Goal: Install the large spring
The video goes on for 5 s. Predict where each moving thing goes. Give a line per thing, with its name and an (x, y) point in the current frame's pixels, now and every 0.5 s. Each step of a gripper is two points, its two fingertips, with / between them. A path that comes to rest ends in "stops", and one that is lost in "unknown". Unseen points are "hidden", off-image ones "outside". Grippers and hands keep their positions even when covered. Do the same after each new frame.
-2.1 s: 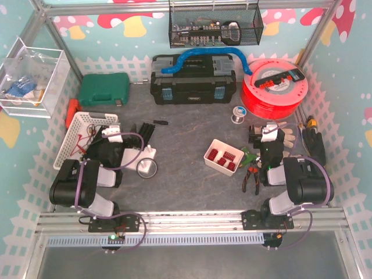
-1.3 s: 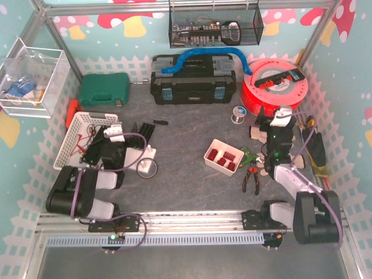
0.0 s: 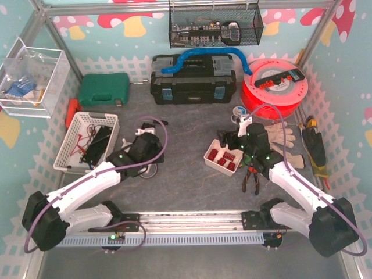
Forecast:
tape ring: (147, 168) (147, 168) (147, 168) (147, 168) (147, 167) (144, 164) hidden hidden (142, 108) (141, 108) hidden
robot's left gripper: (155, 150)/(163, 149) (154, 163)/(161, 163) (153, 167)/(159, 167) (153, 169)/(158, 169) (155, 169)/(157, 169) (156, 157)/(158, 157) (147, 125)/(149, 124) (141, 105)/(143, 105) (137, 104)/(141, 103) (133, 107)/(146, 103) (138, 122)/(157, 121)
robot's right gripper: (218, 132)/(237, 129) (219, 131)/(239, 128) (225, 129)/(246, 127) (225, 129)/(246, 128) (225, 129)/(246, 128) (219, 131)/(239, 128) (199, 142)/(217, 133) (196, 141)/(214, 131) (198, 141)/(216, 131) (197, 142)/(215, 132) (189, 148)/(204, 134)

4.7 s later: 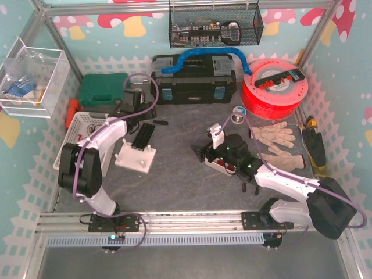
black aluminium extrusion: (143, 136) (143, 136) (143, 136) (143, 136) (143, 134) (143, 128) (140, 110) (140, 110) hidden (139, 110) (139, 110)
robot's left gripper: (138, 111)/(154, 108) (137, 129)/(154, 129) (135, 131)/(153, 131) (135, 134)/(152, 134) (138, 135)/(150, 135) (137, 124)/(150, 124) (135, 105)/(147, 103) (132, 110)/(147, 107) (138, 109)/(157, 104) (167, 133)/(186, 136) (164, 133)/(183, 141)
robot's right gripper: (191, 146)/(208, 133) (189, 147)/(204, 133) (191, 146)/(206, 132) (192, 144)/(208, 131) (193, 143)/(209, 131) (193, 143)/(210, 130) (194, 142)/(211, 130) (194, 144)/(211, 132) (199, 134)/(219, 128) (211, 147)/(228, 141) (219, 145)/(228, 137)

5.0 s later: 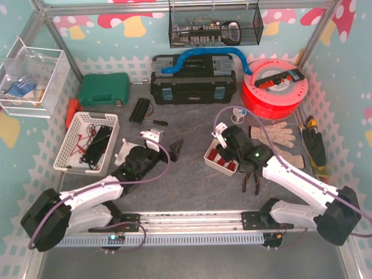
large red spring: hidden hidden hidden hidden hidden hidden hidden (199, 143) (197, 143) (193, 147) (191, 148)
robot's left gripper: (164, 133)/(183, 140) (159, 132)/(179, 138) (159, 131)/(178, 138) (158, 131)/(178, 137) (158, 131)/(178, 137) (157, 131)/(177, 137) (163, 133)/(179, 139) (182, 138)/(191, 142) (190, 144)/(198, 148) stops
robot's right gripper: (219, 145)/(228, 137) (223, 156)/(227, 148) (228, 158)/(231, 151) (226, 160)/(230, 153) (225, 159)/(228, 154) (223, 155)/(226, 149) (217, 140)/(221, 134) (201, 146)/(204, 140) (196, 148)/(199, 142) (193, 150)/(196, 143) (191, 152)/(195, 144)

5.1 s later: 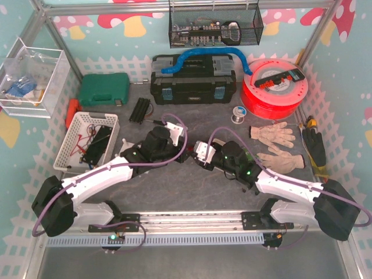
robot's left gripper: (191, 146)/(196, 148) (165, 134)/(171, 134) (122, 129)/(128, 126) (115, 132)/(121, 130) (116, 135)/(122, 132) (118, 133)/(123, 130) (118, 134)/(124, 131) (114, 135)/(120, 132) (116, 137)/(121, 134) (116, 136)/(122, 133) (116, 139)/(122, 137)
robot's right gripper: (190, 154)/(196, 141) (195, 144)/(213, 128) (208, 142)/(230, 133) stops

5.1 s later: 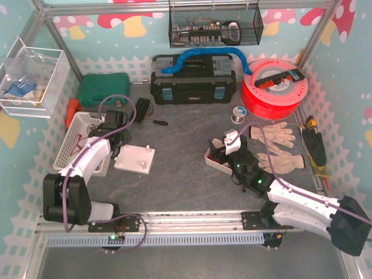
robot's left gripper: (117, 140)/(123, 137) (120, 140)/(127, 137) (118, 137)/(133, 130) (126, 129)/(145, 125) (139, 134)/(155, 133) (146, 134)/(159, 135) (148, 135)/(164, 132) (143, 134)/(160, 129) (142, 134)/(159, 128) (141, 133)/(159, 129) (142, 133)/(161, 130)
robot's right gripper: (210, 140)/(232, 132) (210, 140)/(232, 132) (210, 141)/(232, 133) (206, 134)/(227, 126) (222, 146)/(235, 141) (217, 148)/(226, 144) (220, 148)/(227, 146) (223, 155)/(231, 158) (223, 156)/(232, 161) (223, 157)/(232, 162) (222, 161)/(231, 166)

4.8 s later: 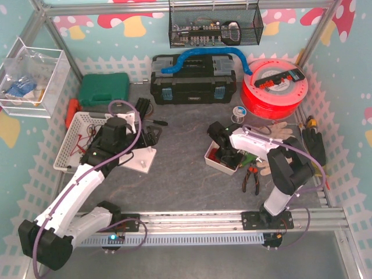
large red spring: (233, 165) hidden hidden hidden hidden hidden (184, 137) (185, 137) (187, 137) (165, 127) hidden
robot's left gripper: (142, 133)/(161, 130) (142, 133)/(161, 130) (142, 133)/(161, 130) (141, 133)/(160, 129) (157, 129)/(168, 127) (179, 133)/(186, 134) (183, 135)/(189, 136) (186, 136)/(189, 137) (185, 135)/(188, 136) (163, 123)/(168, 122) (123, 131)/(129, 128)
robot's right gripper: (224, 162)/(233, 167) (221, 159)/(227, 162) (221, 158)/(227, 160) (221, 145)/(228, 146) (207, 137)/(212, 134) (187, 141)/(191, 135) (183, 139)/(187, 133) (183, 140)/(187, 134) (183, 146)/(193, 134) (190, 149)/(208, 132) (206, 148)/(227, 136)

